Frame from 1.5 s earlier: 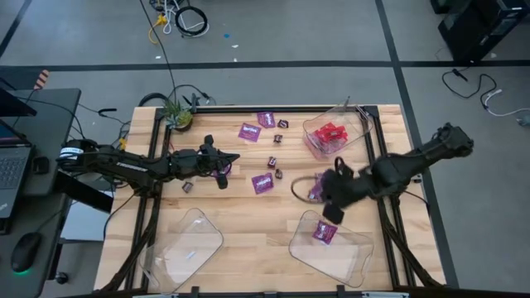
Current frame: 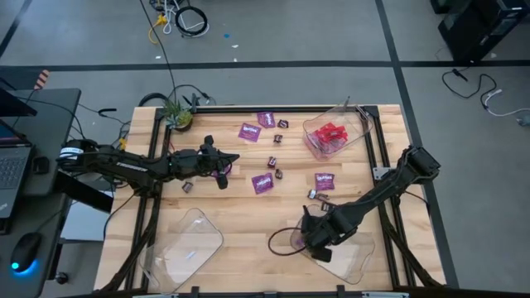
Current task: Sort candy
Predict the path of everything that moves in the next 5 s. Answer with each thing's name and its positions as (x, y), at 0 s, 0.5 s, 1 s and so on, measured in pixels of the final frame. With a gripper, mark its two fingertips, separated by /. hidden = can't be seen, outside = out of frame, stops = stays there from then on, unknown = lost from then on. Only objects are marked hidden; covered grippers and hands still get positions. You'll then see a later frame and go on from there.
purple candy packet: (325, 181) (325, 181) (325, 181) (325, 181) (325, 181) (325, 181) (324, 178) (325, 186) (328, 211) (332, 237) (334, 252)
robot's right gripper: (319, 238)/(320, 233) (329, 225)/(329, 224) (324, 233)/(324, 232) (322, 188)/(325, 183) (326, 189)/(329, 178) (330, 186)/(332, 177) (329, 180)/(329, 180) (332, 196)/(332, 196) (343, 239)/(343, 239) (339, 253)/(339, 246) (307, 208)/(308, 193)

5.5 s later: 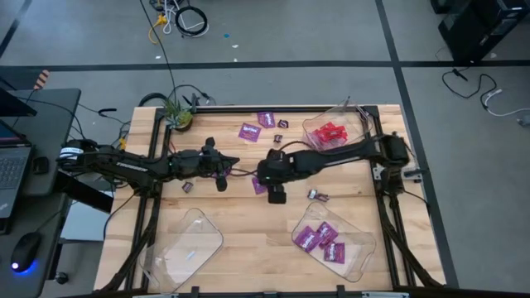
purple candy packet: (263, 183) (263, 182) (263, 178) (284, 198) (300, 213) (308, 219) (316, 225) (321, 230) stops
robot's left gripper: (240, 160)/(240, 160) (240, 160)/(240, 160) (240, 160)/(240, 160) (240, 160)/(240, 160) (240, 160)/(240, 160) (240, 159)/(240, 160) (240, 159)/(240, 160) (240, 159)/(240, 160) (243, 154)/(243, 154) (236, 163)/(237, 164) (224, 167)/(226, 175)
robot's right gripper: (267, 187)/(267, 174) (269, 184)/(269, 176) (270, 178)/(270, 178) (294, 192)/(294, 192) (317, 218)/(317, 218) (333, 229)/(333, 228) (331, 231)/(332, 229) (330, 223)/(332, 210) (288, 174)/(289, 162) (268, 151)/(270, 140) (265, 156)/(266, 145)

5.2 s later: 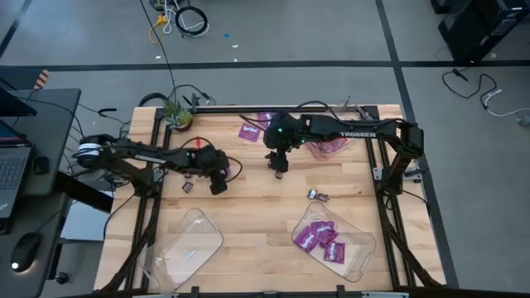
purple candy packet: (222, 170) (222, 170) (224, 170) (226, 170) (227, 172) (227, 175) (234, 179) (248, 188) (256, 192) (259, 191) (269, 191)
robot's left gripper: (222, 167)/(225, 176) (224, 170)/(225, 173) (230, 174)/(230, 174) (236, 176)/(236, 176) (230, 172)/(231, 179) (226, 177)/(228, 187) (231, 183)/(231, 184) (246, 197)/(246, 197) (251, 196)/(250, 196) (254, 193)/(254, 194) (257, 179)/(256, 189)
robot's right gripper: (265, 158)/(266, 147) (266, 160)/(267, 149) (275, 156)/(276, 146) (285, 166)/(286, 155) (274, 172)/(274, 161) (272, 173)/(272, 162) (279, 174)/(278, 166) (264, 196)/(263, 185) (261, 200)/(259, 191) (261, 200)/(261, 196) (270, 194)/(270, 194)

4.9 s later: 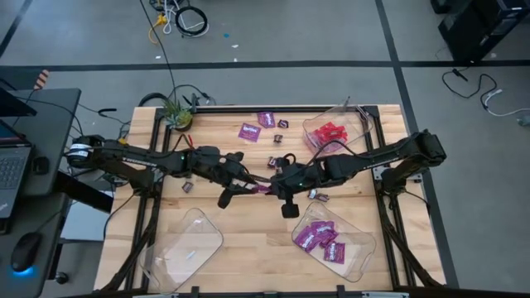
purple candy packet: (262, 189) (296, 202) (316, 230) (319, 240) (322, 250) stops
robot's left gripper: (257, 183)/(255, 192) (257, 175)/(256, 185) (255, 176)/(254, 186) (255, 171)/(255, 181) (254, 166)/(254, 176) (250, 162)/(251, 168) (243, 156)/(245, 164) (242, 153)/(243, 155) (241, 151)/(241, 151) (247, 142)/(247, 142) (251, 135)/(251, 135)
robot's right gripper: (266, 194)/(266, 193) (301, 208)/(301, 207) (325, 239)/(325, 238) (328, 246)/(329, 243) (325, 240)/(327, 227) (296, 177)/(299, 164) (272, 145)/(276, 133) (259, 139)/(265, 129) (268, 136)/(270, 132) (281, 131)/(281, 131) (291, 131)/(291, 131)

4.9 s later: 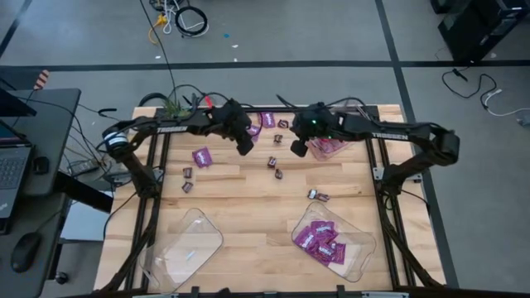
robot's left gripper: (251, 137)/(251, 137) (256, 130)/(256, 130) (251, 125)/(251, 125) (249, 122)/(249, 122) (247, 120)/(247, 120) (246, 119)/(246, 119) (247, 116)/(247, 116) (246, 116)/(246, 116) (245, 113)/(245, 113) (245, 116)/(245, 116) (248, 128)/(248, 128)

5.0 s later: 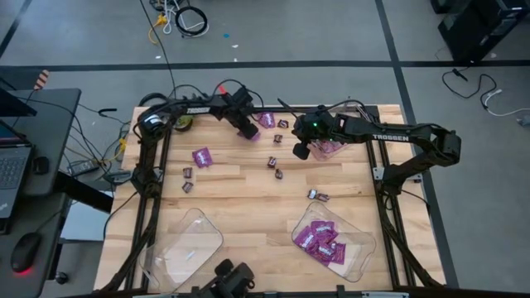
purple candy packet: (249, 132) (248, 156) (249, 161) (249, 161) (251, 163) (252, 166) (253, 168) (263, 170) (265, 171) (273, 181) (292, 202)
robot's left gripper: (248, 128)/(248, 128) (252, 149)/(252, 149) (245, 155)/(245, 156) (243, 158)/(245, 166) (245, 163)/(246, 168) (245, 163)/(245, 163) (253, 166)/(253, 166) (257, 173)/(257, 173) (261, 173)/(261, 173) (262, 167)/(262, 170) (261, 155)/(261, 162)
robot's right gripper: (291, 133)/(291, 133) (293, 139)/(293, 139) (289, 151)/(289, 151) (288, 155)/(288, 155) (288, 157)/(288, 157) (291, 158)/(291, 158) (278, 169)/(279, 167) (267, 174)/(268, 168) (268, 179)/(269, 172) (272, 174)/(272, 173) (291, 180)/(291, 180)

